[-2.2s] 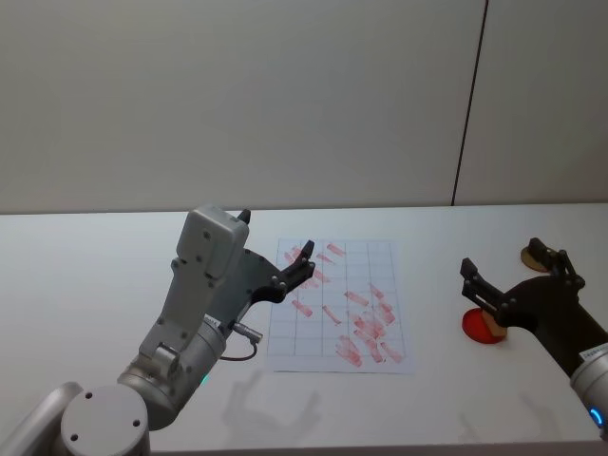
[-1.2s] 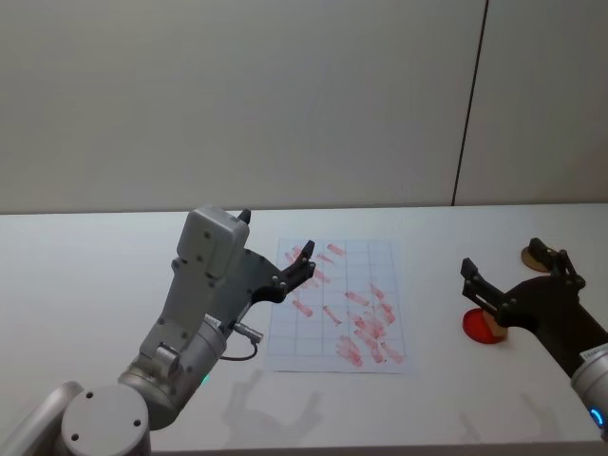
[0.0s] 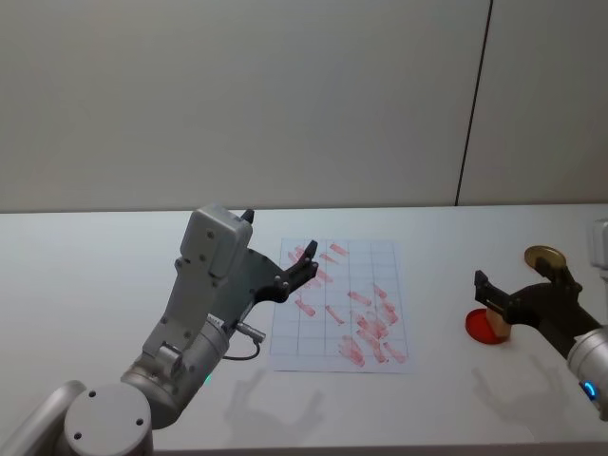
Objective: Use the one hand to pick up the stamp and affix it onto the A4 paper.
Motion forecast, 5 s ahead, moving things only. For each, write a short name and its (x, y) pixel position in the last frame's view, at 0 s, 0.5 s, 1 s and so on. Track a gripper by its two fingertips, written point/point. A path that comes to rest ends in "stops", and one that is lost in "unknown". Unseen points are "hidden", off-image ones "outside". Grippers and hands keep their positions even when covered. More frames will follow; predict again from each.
wooden stamp: (496, 318) (496, 318) (496, 318) (495, 318) (493, 318) (492, 317) (493, 319) (497, 320) (490, 297) (471, 248) (406, 275)
robot's right gripper: (475, 278)/(532, 263) (485, 291)/(540, 282) (483, 302)/(536, 298) (479, 305)/(531, 302) (477, 309)/(516, 306) (483, 312)/(498, 310) (487, 316)/(498, 315) (489, 319)/(500, 319) (486, 292)/(498, 291) (459, 242)/(471, 240) (390, 271)/(402, 267)

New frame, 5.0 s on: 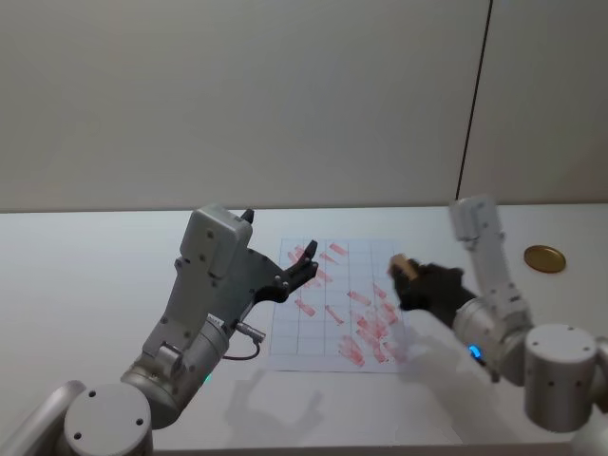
wooden stamp: (406, 275) (354, 310) (335, 326) (326, 335) (323, 339) (326, 341) (329, 326) (355, 296) (398, 263) (439, 265) (466, 287)
robot's right gripper: (390, 271)/(402, 267) (341, 305)/(351, 300) (320, 323)/(330, 317) (317, 336)/(326, 330) (315, 342)/(324, 335) (316, 348)/(326, 342) (317, 339)/(326, 333) (328, 270)/(338, 265) (377, 244)/(388, 240) (432, 260)/(444, 256) (459, 286)/(470, 283)

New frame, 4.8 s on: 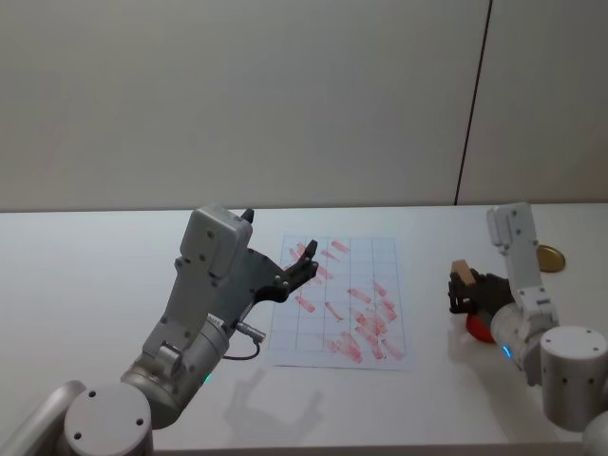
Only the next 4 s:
wooden stamp: (463, 279) (472, 297) (478, 301) (485, 303) (490, 308) (494, 315) stops
robot's right gripper: (452, 277)/(463, 274) (465, 297)/(476, 294) (471, 300)/(482, 298) (477, 301)/(489, 299) (481, 307)/(493, 304) (467, 305)/(499, 298) (462, 284)/(515, 272) (484, 261)/(542, 249) (493, 254)/(553, 240)

